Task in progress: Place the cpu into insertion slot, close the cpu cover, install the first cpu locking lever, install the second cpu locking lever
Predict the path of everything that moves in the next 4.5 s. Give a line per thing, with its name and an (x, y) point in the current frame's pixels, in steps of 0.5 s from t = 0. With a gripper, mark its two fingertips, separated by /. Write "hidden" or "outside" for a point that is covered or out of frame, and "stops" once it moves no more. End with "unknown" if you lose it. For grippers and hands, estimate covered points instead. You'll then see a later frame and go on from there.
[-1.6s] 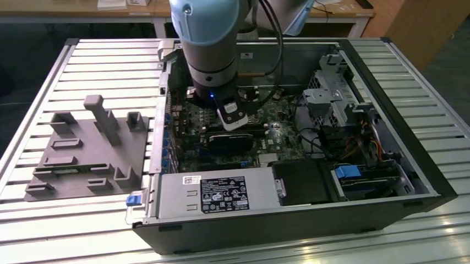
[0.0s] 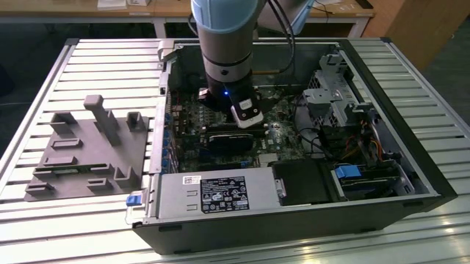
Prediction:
gripper: (232, 117)/(232, 117) (236, 119)/(236, 119) (238, 120)/(238, 120) (241, 119)/(240, 119) (240, 116)/(240, 116) (240, 113)/(240, 113) (240, 111)/(240, 111) (240, 108)/(240, 108) stops

